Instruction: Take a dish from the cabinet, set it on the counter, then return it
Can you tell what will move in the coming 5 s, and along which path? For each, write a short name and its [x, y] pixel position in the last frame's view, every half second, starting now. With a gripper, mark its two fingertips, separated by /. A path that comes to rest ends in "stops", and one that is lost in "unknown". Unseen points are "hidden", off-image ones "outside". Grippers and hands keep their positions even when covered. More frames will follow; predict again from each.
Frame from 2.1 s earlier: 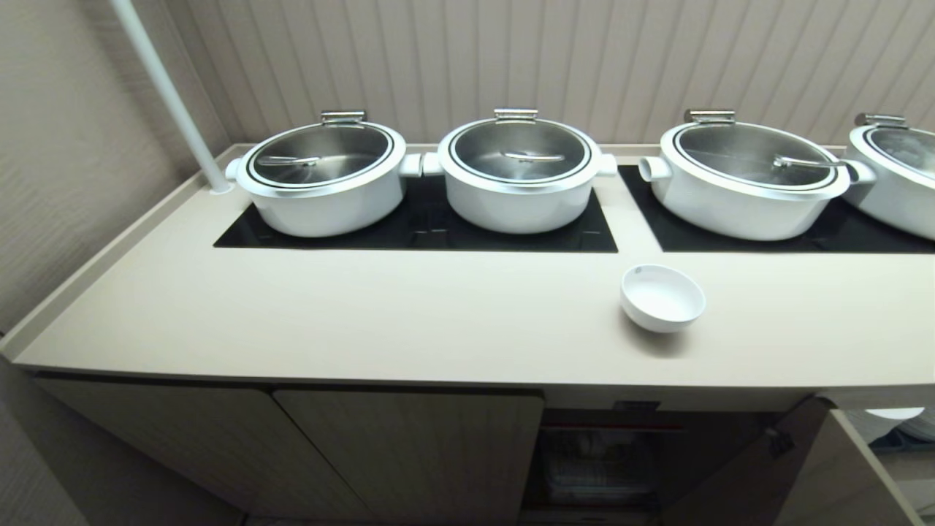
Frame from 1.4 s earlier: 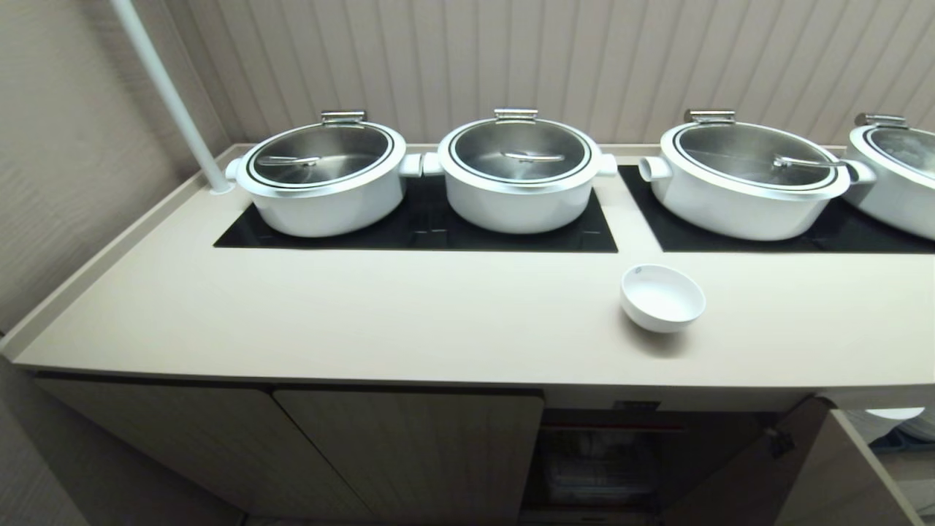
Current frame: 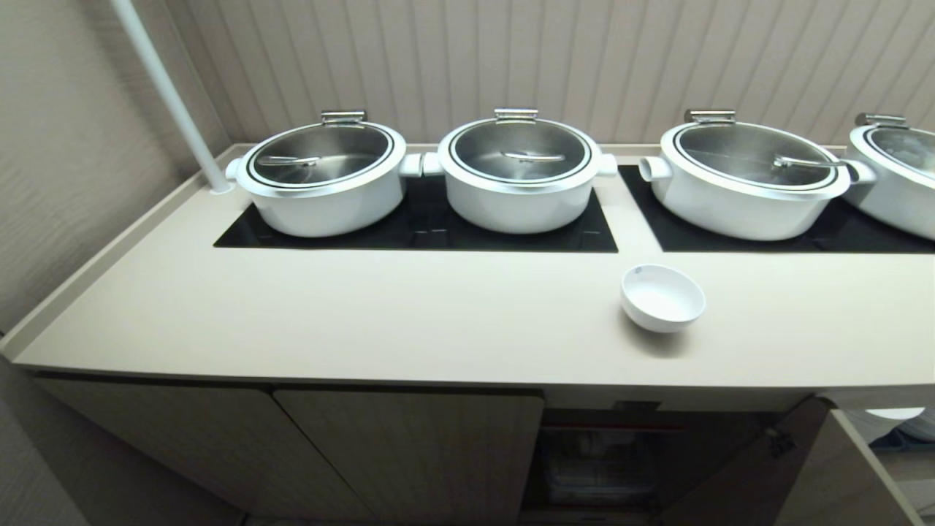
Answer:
robot's right gripper: outside outside [929, 315]/[933, 315] [811, 249]/[814, 249] [760, 258]/[763, 258] [723, 272]/[726, 272] [698, 283]/[714, 283] [676, 278]/[720, 279] [669, 284]/[723, 286] [661, 287]/[720, 290] [651, 292]/[711, 295]

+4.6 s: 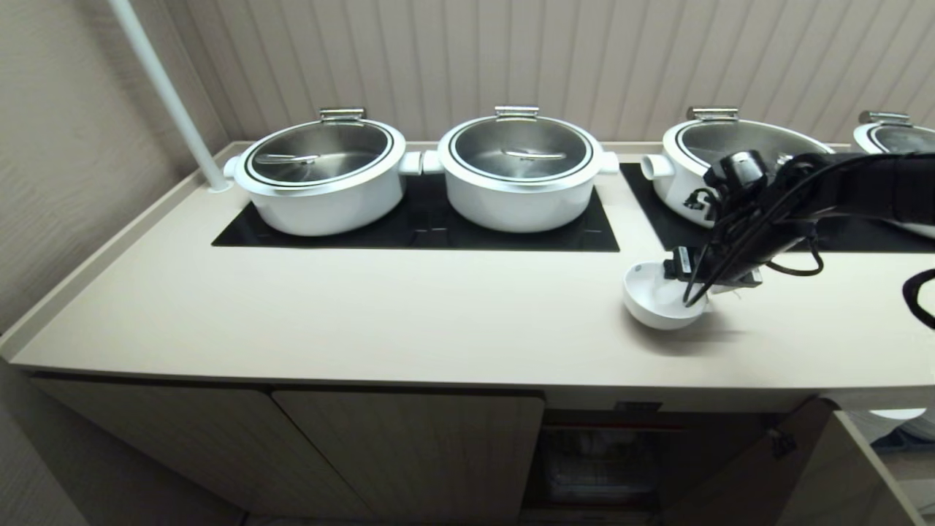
small white bowl: [665, 295] [666, 292] [666, 291] [666, 291] [666, 291] [666, 290] [666, 288] [661, 281] [658, 276] [659, 276] [666, 278]
robot's right gripper: [657, 287]/[717, 290] [650, 292]/[710, 295] [649, 289]/[711, 296] [651, 287]/[713, 295] [652, 289]/[714, 298] [651, 291]/[712, 299] [653, 291]/[710, 299] [675, 293]/[687, 295] [676, 292]/[686, 294] [679, 290]/[687, 291] [686, 282]/[692, 284]

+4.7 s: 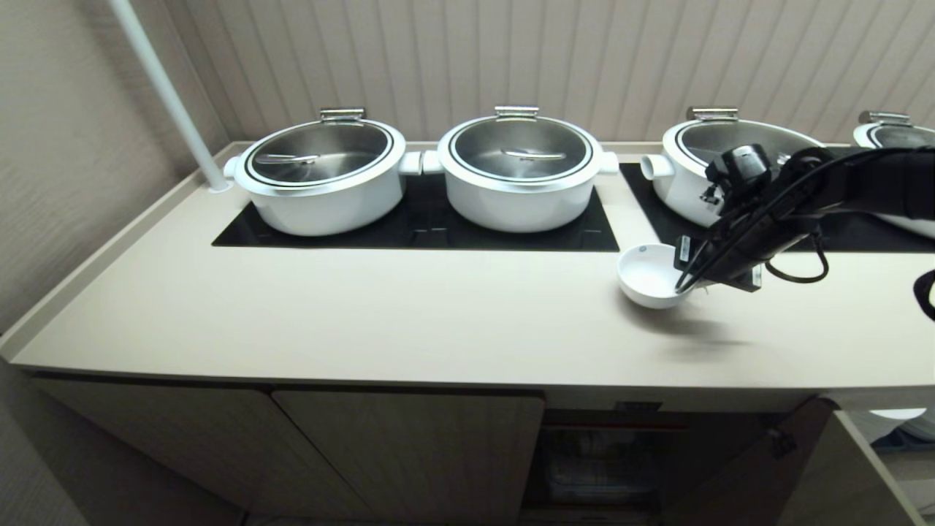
small white bowl: [659, 276] [673, 280] [687, 283] [702, 288] [748, 333] [788, 405] [815, 462] hidden hidden hidden hidden
robot's right gripper: [682, 285]/[689, 287] [691, 282]/[698, 284] [706, 288]/[714, 291] [726, 303]/[734, 306] [767, 343]/[775, 346] [810, 401]/[818, 403] [837, 475]/[846, 475] outside outside stops

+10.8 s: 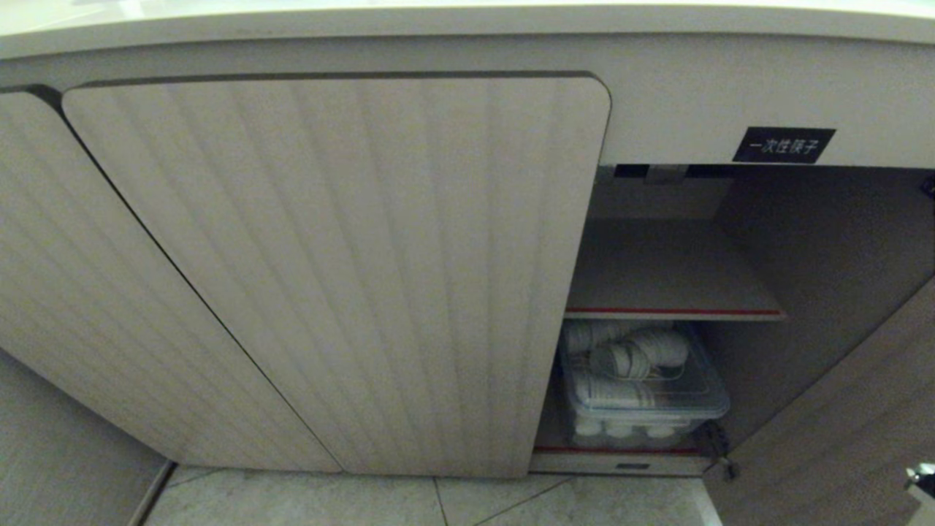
small white bowl: hidden hidden hidden hidden [811, 525] [794, 512] [765, 478] [732, 434] [698, 390] [695, 379] [691, 359]
robot's right gripper: outside outside outside outside outside outside [774, 471]/[783, 473] [731, 427]/[739, 430] [718, 411]/[726, 416] [717, 401]/[724, 406] [714, 382]/[722, 386]

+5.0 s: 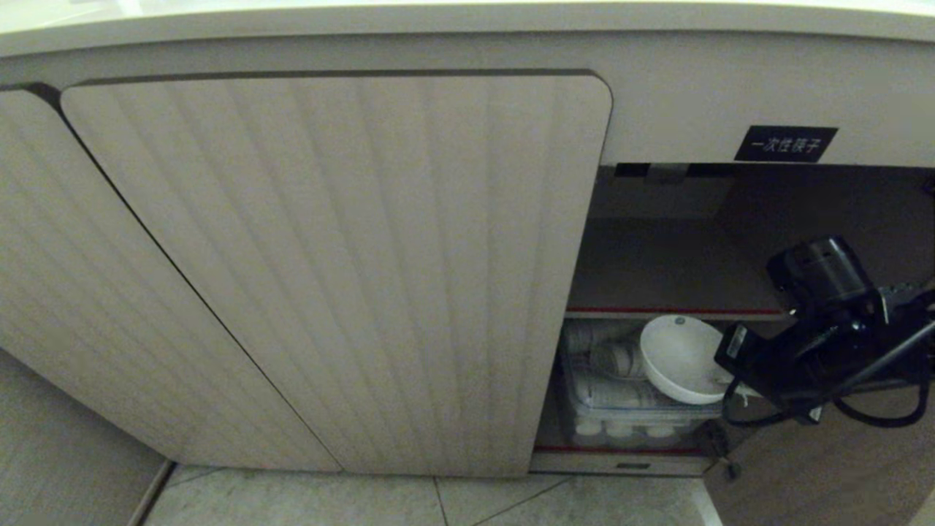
small white bowl: [691, 359] [690, 348] [689, 336] [689, 323] [687, 309] [683, 300] [680, 294] [676, 288] [676, 285] [675, 281] [672, 278]
robot's right gripper: [714, 382]/[722, 386] [710, 371]/[717, 376] [710, 361]/[717, 367] [710, 348]/[716, 354] [712, 334]/[719, 340] [705, 326]/[711, 332] [699, 315]/[704, 321] [698, 312]/[704, 317] [698, 307]/[704, 312] [697, 304]/[703, 309] [694, 299]/[699, 304]

